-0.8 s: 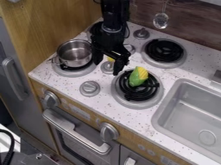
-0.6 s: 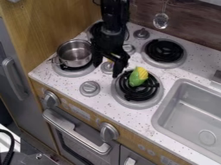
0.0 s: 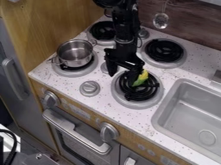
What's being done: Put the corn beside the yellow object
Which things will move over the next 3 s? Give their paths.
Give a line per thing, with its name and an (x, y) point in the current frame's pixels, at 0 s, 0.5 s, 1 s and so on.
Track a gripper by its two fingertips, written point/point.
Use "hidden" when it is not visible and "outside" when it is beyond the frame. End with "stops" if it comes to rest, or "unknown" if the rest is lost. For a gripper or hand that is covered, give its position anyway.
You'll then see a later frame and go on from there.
green and yellow toy corn: (138, 76) (137, 75) (135, 68) (132, 60) (129, 53) (128, 55) (127, 56)
black robot gripper: (112, 76)/(131, 86) (121, 73)/(139, 81) (121, 68)/(137, 75) (120, 62)/(135, 69) (120, 57)/(133, 64) (118, 57)/(134, 64) (117, 56)/(134, 64)

